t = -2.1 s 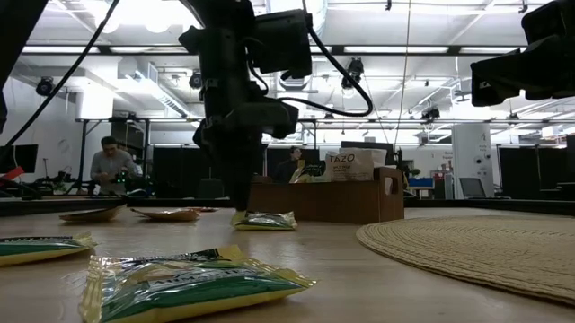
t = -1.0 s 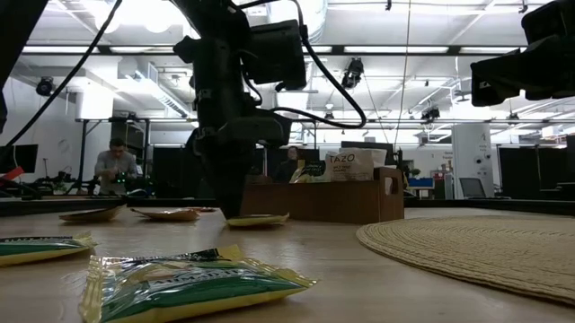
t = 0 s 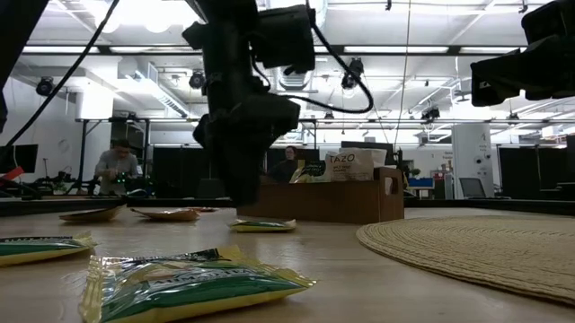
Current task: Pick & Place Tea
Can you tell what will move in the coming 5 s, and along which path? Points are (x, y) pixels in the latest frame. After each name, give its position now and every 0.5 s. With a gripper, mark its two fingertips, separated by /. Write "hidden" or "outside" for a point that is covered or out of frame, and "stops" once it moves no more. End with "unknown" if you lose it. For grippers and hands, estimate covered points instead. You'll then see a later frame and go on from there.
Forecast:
green and yellow tea packet: (262, 225) (262, 225) (266, 224) (268, 217) (253, 190) (259, 157) (304, 122) (306, 151) (308, 161) stops
robot's left gripper: (241, 200)/(251, 199) (248, 202)/(257, 203) (245, 227)/(250, 233) (245, 244)/(245, 244) (235, 192)/(235, 192) (244, 144)/(244, 144) (295, 115)/(295, 115) (300, 139)/(300, 139) (303, 146)/(303, 146) stops

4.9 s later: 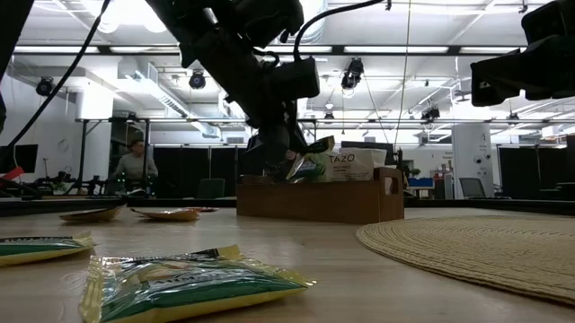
robot's left gripper: (303, 146)/(303, 146) (306, 150)/(306, 150) (299, 142)/(298, 154) (300, 124)/(299, 134) (308, 110)/(304, 114) (310, 111)/(304, 114) (317, 123)/(310, 125) (326, 138)/(319, 141) (311, 154)/(306, 156) (302, 149)/(302, 149) (296, 143)/(296, 143)

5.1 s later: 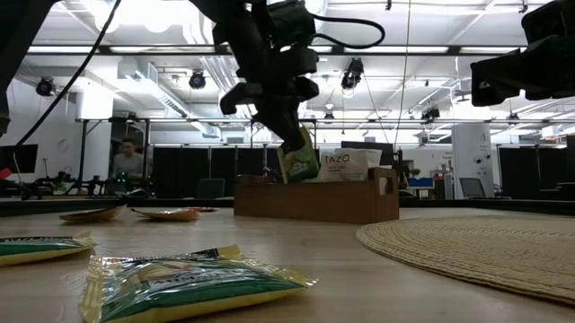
green and yellow tea packet: (299, 157) (296, 156) (294, 157) (295, 164) (297, 171) stops
robot's left gripper: (296, 143)/(296, 143) (292, 143)/(292, 143) (290, 144)/(290, 144) (294, 156)/(293, 156) (299, 153)/(289, 157) (299, 134)/(291, 137) (284, 140)/(277, 140) (240, 160)/(240, 160) (191, 106)/(191, 106) (113, 100)/(113, 100) (141, 103)/(141, 103)

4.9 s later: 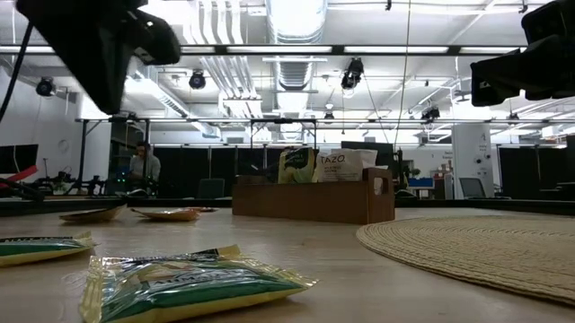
robot's left gripper: (115, 104)/(115, 104) (214, 115)/(214, 115) (268, 118)/(268, 118) (287, 117)/(287, 117) (310, 132)/(310, 132) (326, 149)/(326, 149) (310, 167)/(310, 167) (295, 172)/(295, 172) (294, 156)/(294, 156) (316, 145)/(316, 145) (311, 154)/(311, 154)

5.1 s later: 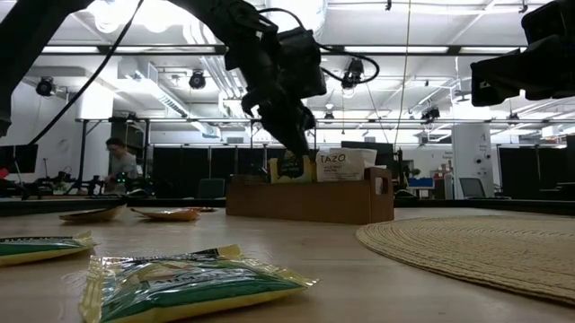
robot's left gripper: (304, 157)/(304, 157) (290, 157)/(290, 157) (288, 147)/(288, 147) (266, 115)/(266, 114) (205, 127)/(204, 114) (99, 124)/(61, 113) (75, 175)/(21, 175) (90, 203)/(36, 209) (113, 212)/(76, 222) (97, 218)/(55, 226) (86, 200)/(38, 200)

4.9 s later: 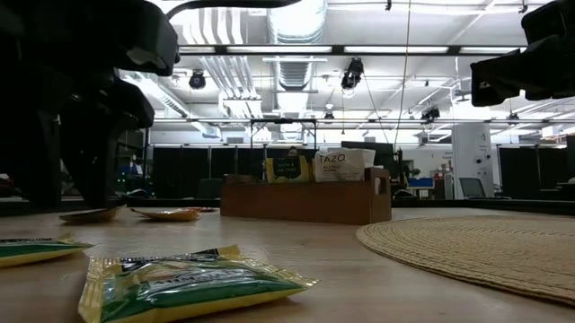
green and yellow tea packet: (25, 251) (25, 251) (27, 247) (13, 249) (43, 221) (115, 188) (164, 159) (207, 136) (242, 122) (258, 123) (272, 123)
robot's left gripper: (94, 199)/(47, 199) (71, 218)/(20, 225) (79, 230)/(42, 237) (55, 236)/(55, 236) (78, 169)/(78, 169) (131, 123)/(131, 123) (175, 101)/(175, 101) (215, 89)/(215, 89) (247, 84)/(247, 84) (261, 91)/(261, 91) (268, 93)/(268, 93)

